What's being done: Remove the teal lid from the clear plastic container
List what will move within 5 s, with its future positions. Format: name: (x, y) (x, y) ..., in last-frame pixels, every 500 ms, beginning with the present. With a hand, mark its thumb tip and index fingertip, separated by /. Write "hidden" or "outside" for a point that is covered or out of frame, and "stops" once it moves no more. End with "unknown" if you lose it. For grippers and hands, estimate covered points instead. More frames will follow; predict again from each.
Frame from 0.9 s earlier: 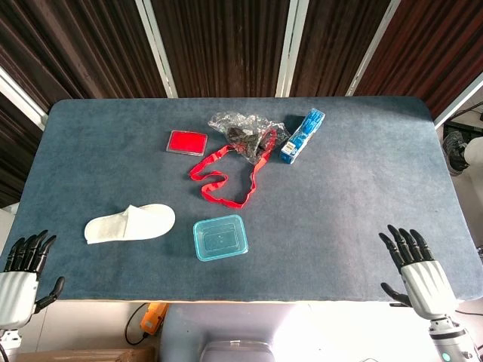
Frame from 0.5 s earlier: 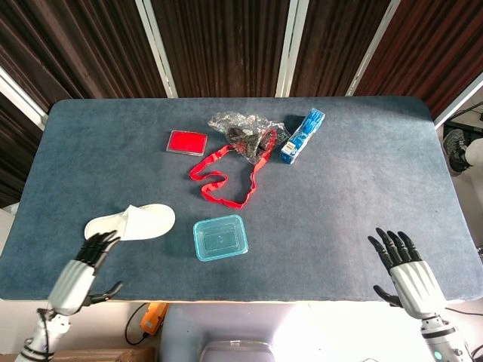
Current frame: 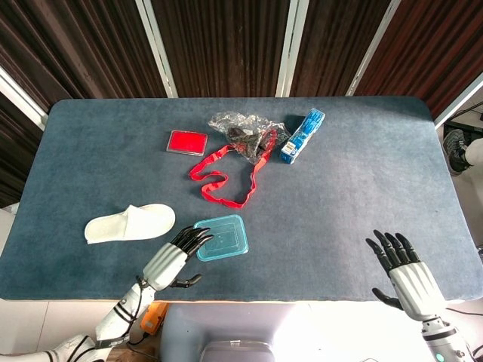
teal plastic lid: (220, 238) (220, 238) (221, 237) (222, 235) (225, 243) (227, 245) (230, 250) stops
clear plastic container: (220, 238) (220, 238) (221, 238) (222, 236) (225, 243) (227, 246) (230, 251) stops
left robot hand: (200, 275)/(213, 236) (207, 265)/(218, 225) (207, 262)/(219, 222) (210, 259)/(220, 220) (213, 266)/(223, 235) (215, 270)/(225, 239) (217, 274)/(228, 244) stops
right robot hand: (373, 289)/(366, 239) (375, 287)/(370, 238) (376, 287)/(371, 238) (376, 287)/(371, 238) (365, 290)/(354, 241) (316, 278)/(292, 241) (277, 276)/(254, 252) (261, 275)/(243, 257) (254, 273)/(240, 257) stops

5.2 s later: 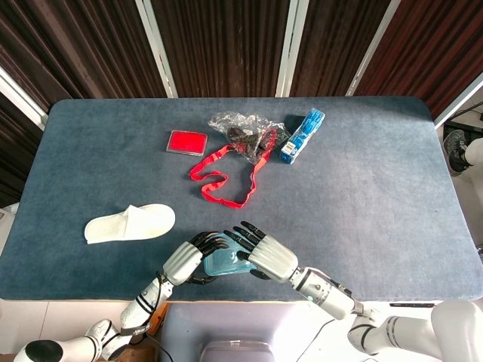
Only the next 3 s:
teal plastic lid: (229, 253) (229, 253) (229, 254) (229, 251) (243, 235) (306, 221) (314, 231)
left robot hand: (217, 277)/(229, 247) (217, 278)/(228, 248) (217, 280)/(228, 249) (215, 276)/(227, 240) (190, 257)/(198, 221) (104, 255)/(101, 217) (63, 268)/(55, 228)
right robot hand: (250, 271)/(237, 254) (246, 270)/(233, 253) (243, 270)/(232, 255) (243, 266)/(235, 252) (260, 255)/(251, 239) (315, 240)/(308, 224) (330, 263)/(310, 224)

